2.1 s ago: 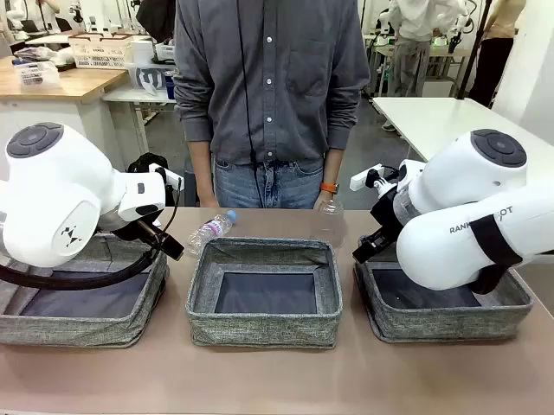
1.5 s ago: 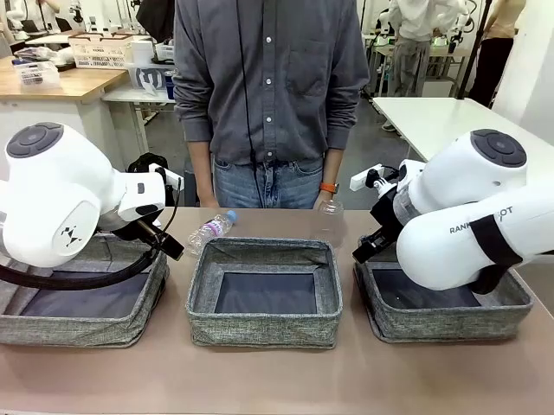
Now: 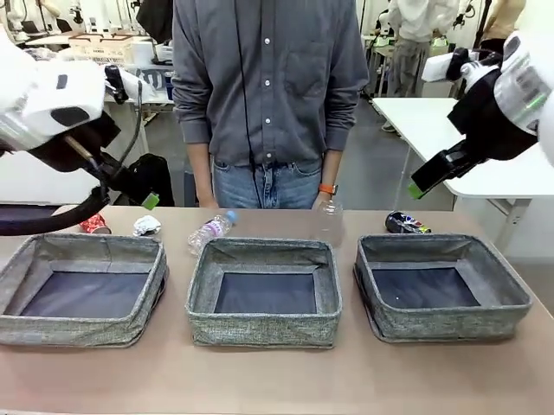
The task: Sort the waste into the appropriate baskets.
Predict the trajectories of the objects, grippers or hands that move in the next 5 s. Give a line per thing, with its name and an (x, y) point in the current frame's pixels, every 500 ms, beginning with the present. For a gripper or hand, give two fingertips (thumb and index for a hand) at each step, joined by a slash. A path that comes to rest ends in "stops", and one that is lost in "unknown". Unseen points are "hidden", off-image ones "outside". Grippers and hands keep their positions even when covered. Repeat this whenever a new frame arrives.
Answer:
hand on the right: (310, 224)/(314, 238) (310, 224)/(314, 238) (311, 222)/(315, 236) (312, 220)/(317, 233) (326, 177)/(334, 188) (351, 182)/(388, 202) stops
robot's left gripper: (149, 205)/(117, 181) (144, 200)/(142, 206) (134, 110)/(149, 158) stops
robot's right gripper: (452, 173)/(411, 189) (444, 187)/(416, 157) (413, 173)/(413, 119) (410, 176)/(407, 123) (414, 176)/(412, 122) (414, 176)/(411, 123) (414, 177)/(411, 123) (449, 198)/(421, 184) (485, 179)/(453, 194) (468, 175)/(443, 196) (434, 187)/(415, 205)

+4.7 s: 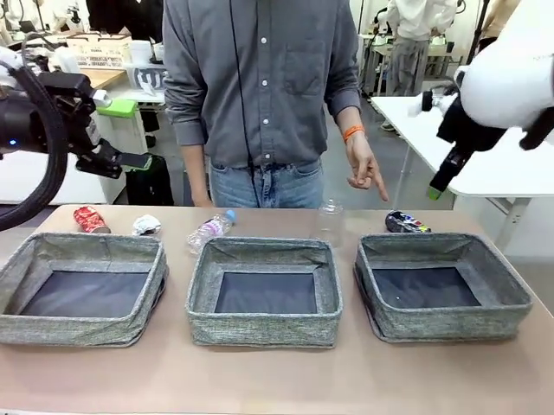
black Pepsi can: (408, 226) (408, 226) (408, 226) (408, 226) (409, 225) (410, 225) (411, 224) (413, 222) (416, 219) (423, 210) (447, 177)
hand on the right: (348, 180)/(386, 200) (349, 181)/(385, 200) (348, 181)/(384, 201) (346, 181)/(381, 201) (344, 181)/(379, 201) (344, 181)/(379, 202) (344, 181)/(379, 202) (344, 182)/(379, 203) (344, 182)/(379, 203) (343, 182)/(379, 203) (329, 195)/(348, 211)
robot's right gripper: (446, 176)/(428, 197) (433, 187)/(413, 205) (425, 191)/(405, 205) (416, 206)/(397, 219) (411, 221)/(393, 233) (408, 219)/(390, 231) (404, 223)/(391, 231) (398, 227)/(395, 229) (400, 225)/(395, 229) (404, 219)/(400, 221) (432, 183)/(431, 183)

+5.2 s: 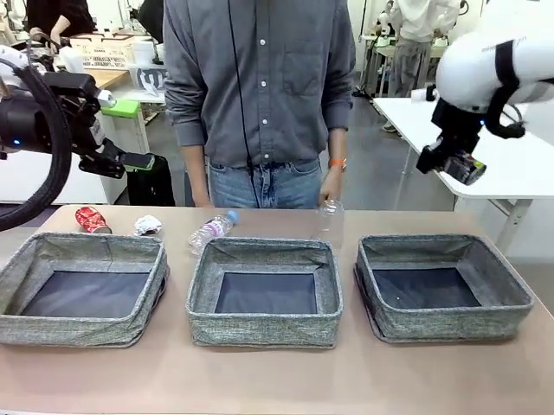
black Pepsi can: (457, 164) (435, 169) (431, 159) (344, 95) (241, 101) (268, 70) (286, 64) stops
hand on the left: (211, 225)/(205, 237) (196, 224)/(190, 236) (195, 223)/(189, 235) (203, 222)/(197, 234) (222, 220)/(216, 233) stops
hand on the right: (320, 204)/(327, 217) (301, 217)/(306, 231) (296, 216)/(300, 230) (300, 219)/(304, 233) (310, 220)/(313, 233) (308, 224)/(312, 237) (308, 224)/(312, 237) (308, 224)/(312, 237) (308, 223)/(312, 236) (289, 177)/(289, 191) (265, 189)/(277, 216)
robot's right gripper: (433, 176)/(431, 176) (414, 177)/(412, 178) (407, 173)/(405, 174) (327, 129)/(324, 129) (244, 121)/(241, 121) (276, 96)/(273, 96) (287, 89)/(283, 89) stops

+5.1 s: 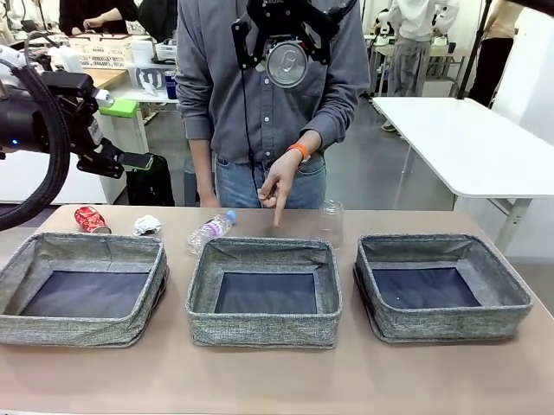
black Pepsi can: (286, 62) (283, 66) (271, 104) (270, 200) (295, 250) (291, 265) (288, 262) (276, 279) (255, 300) (247, 306) (246, 307)
hand on the left: (218, 220)/(212, 232) (216, 220)/(210, 232) (217, 220)/(211, 233) (218, 220)/(212, 233) (220, 220)/(214, 233) (218, 220)/(212, 233) (217, 220)/(211, 233) (216, 220)/(209, 233) (214, 221)/(208, 233) (212, 222)/(206, 234) (201, 223)/(195, 235)
hand on the right: (260, 195)/(276, 226) (260, 195)/(276, 225) (261, 195)/(276, 224) (261, 195)/(277, 224) (262, 195)/(278, 224) (261, 195)/(277, 224) (261, 195)/(277, 224) (261, 195)/(277, 224) (266, 193)/(279, 218) (278, 188)/(285, 204) (298, 212)/(304, 225)
robot's right gripper: (287, 88)/(283, 88) (287, 88)/(283, 88) (251, 131)/(248, 131) (263, 221)/(261, 221) (283, 264)/(280, 264) (273, 277)/(271, 277) (291, 262)/(251, 265) (293, 261)/(254, 263) (298, 255)/(255, 256) (307, 233)/(269, 206) (338, 196)/(334, 147)

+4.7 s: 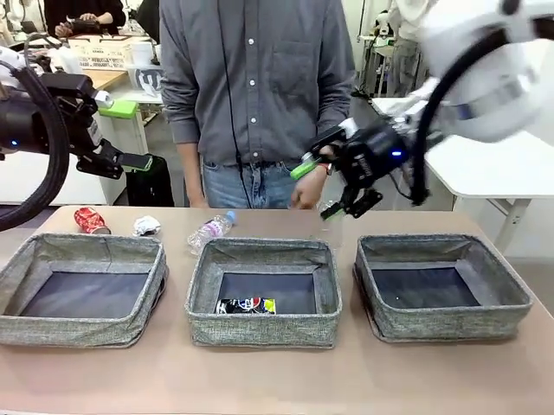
hand on the left: (208, 223)/(202, 235) (197, 222)/(190, 234) (195, 222)/(189, 234) (210, 219)/(204, 232) (221, 203)/(218, 211) (200, 188)/(190, 198) (179, 188)/(157, 205) (179, 189)/(156, 205) (180, 189)/(157, 205) (181, 190)/(159, 206) (183, 191)/(161, 205)
hand on the right: (292, 202)/(298, 215) (303, 218)/(308, 232) (299, 220)/(304, 233) (306, 221)/(310, 235) stops
robot's left gripper: (132, 113)/(148, 160) (133, 113)/(148, 160) (133, 113)/(148, 160) (133, 113)/(148, 160) (133, 113)/(148, 160) (133, 113)/(148, 160) (136, 120)/(148, 164) (155, 184)/(129, 190) (153, 188)/(123, 191) (155, 194)/(122, 198) (158, 203)/(124, 206)
robot's right gripper: (320, 216)/(295, 175) (338, 198)/(335, 149) stops

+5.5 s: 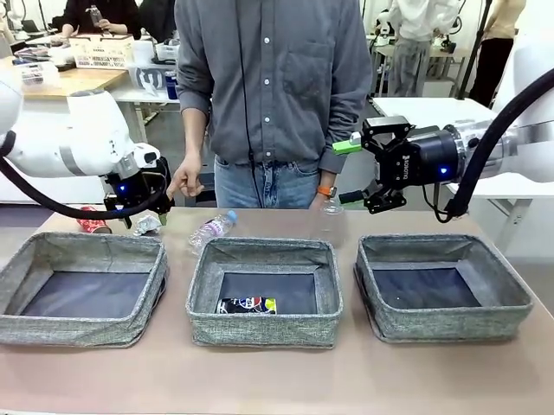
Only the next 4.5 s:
crumpled white paper: (148, 226) (147, 225) (146, 225) (145, 224) (136, 210) (97, 177) (76, 157) (110, 164) (262, 140) (282, 61)
hand on the left: (185, 193)/(164, 205) (186, 193)/(164, 206) (186, 193)/(164, 208) (186, 193)/(164, 208) (186, 192)/(169, 207) (195, 207)/(185, 220) (197, 219)/(190, 230) (191, 220)/(185, 232) (193, 221)/(187, 233) (210, 222)/(204, 234)
hand on the right: (307, 224)/(311, 238) (307, 224)/(311, 238) (307, 224)/(311, 238) (306, 224)/(310, 238) (304, 224)/(308, 238) (297, 222)/(300, 236) (290, 220)/(293, 234) (288, 220)/(290, 234) (292, 221)/(295, 235) (306, 222)/(309, 236)
robot's left gripper: (161, 224)/(128, 227) (157, 231)/(136, 232) (153, 230)/(144, 231) (151, 230)/(146, 231) (146, 224)/(142, 224) (106, 164)/(101, 165) (93, 170)/(88, 170) (121, 180)/(115, 180) (275, 158)/(266, 158) (297, 79)/(288, 81)

